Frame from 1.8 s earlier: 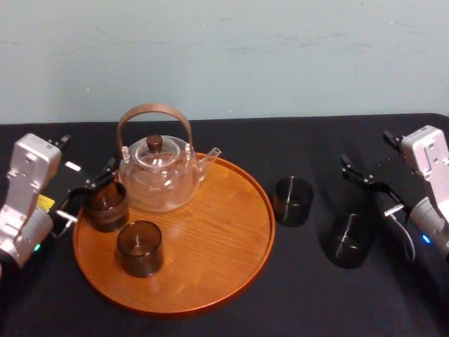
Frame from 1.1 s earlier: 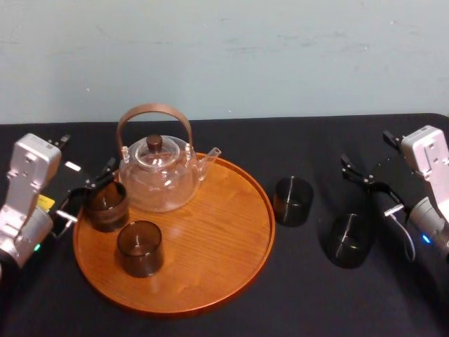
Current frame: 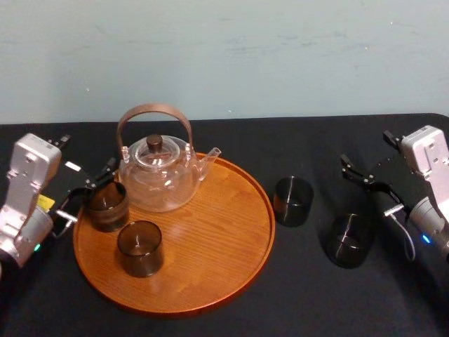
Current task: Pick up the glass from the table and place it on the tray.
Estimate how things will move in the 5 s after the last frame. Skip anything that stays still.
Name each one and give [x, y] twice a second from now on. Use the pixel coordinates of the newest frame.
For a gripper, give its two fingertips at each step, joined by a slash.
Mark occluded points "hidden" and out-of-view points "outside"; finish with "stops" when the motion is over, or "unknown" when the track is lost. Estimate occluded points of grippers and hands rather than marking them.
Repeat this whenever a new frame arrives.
robot's right gripper: [345, 154]/[385, 134] [347, 156]/[386, 136] [362, 172]/[401, 150] [372, 209]/[406, 181] [373, 240]/[403, 208] [366, 257]/[393, 222] [357, 253]/[384, 221] [354, 246]/[381, 220] [347, 245]/[374, 219] [341, 242]/[368, 215] [332, 242]/[358, 214]

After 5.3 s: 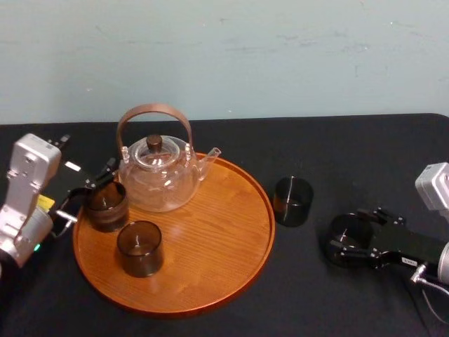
dark tinted glass: [349, 241] [349, 241] [350, 234] [343, 204] [302, 197] [255, 201] [236, 216] [225, 233] [218, 246] [218, 251] [218, 251]
robot's right gripper: [333, 241]/[359, 213] [334, 239]/[357, 214] [335, 234]/[359, 209] [330, 205]/[353, 177] [290, 201]/[310, 168] [242, 202]/[261, 168] [214, 222]/[232, 187] [206, 241]/[223, 207] [204, 251]/[220, 217] [204, 255]/[220, 222] [205, 256]/[221, 223]

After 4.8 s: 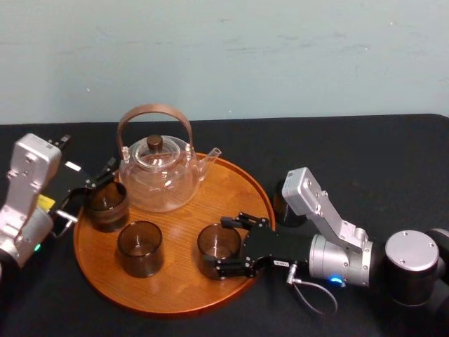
robot's right gripper: [205, 256]/[221, 223] [205, 258]/[223, 222] [204, 258]/[222, 222] [221, 254]/[239, 218] [259, 253]/[277, 216] [297, 228]/[320, 196] [314, 199]/[344, 177] [306, 203]/[335, 182] [296, 205]/[324, 183] [284, 203]/[312, 181] [279, 199]/[306, 177]

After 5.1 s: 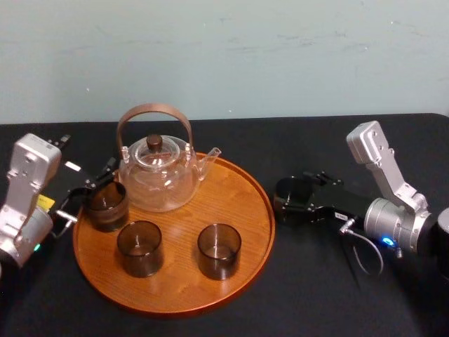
dark tinted glass: [293, 201] [293, 201] [294, 199] [299, 189] [307, 165] [276, 164] [247, 174] [244, 183] [240, 191] [238, 196] [238, 198]
robot's right gripper: [277, 198]/[305, 176] [277, 199]/[304, 177] [278, 197]/[302, 178] [283, 191]/[307, 172] [295, 160]/[320, 139] [263, 159]/[286, 135] [235, 172]/[256, 147] [226, 190]/[245, 163] [224, 197]/[243, 171] stops

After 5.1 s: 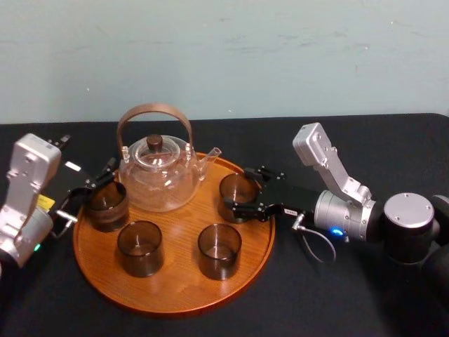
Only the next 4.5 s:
robot's right gripper: [225, 198]/[244, 173] [226, 199]/[245, 174] [225, 202]/[247, 174] [226, 200]/[248, 172] [254, 203]/[277, 176] [282, 205]/[306, 175] [310, 155]/[344, 135] [318, 151]/[355, 135] [316, 163]/[352, 148] [316, 164]/[352, 149]

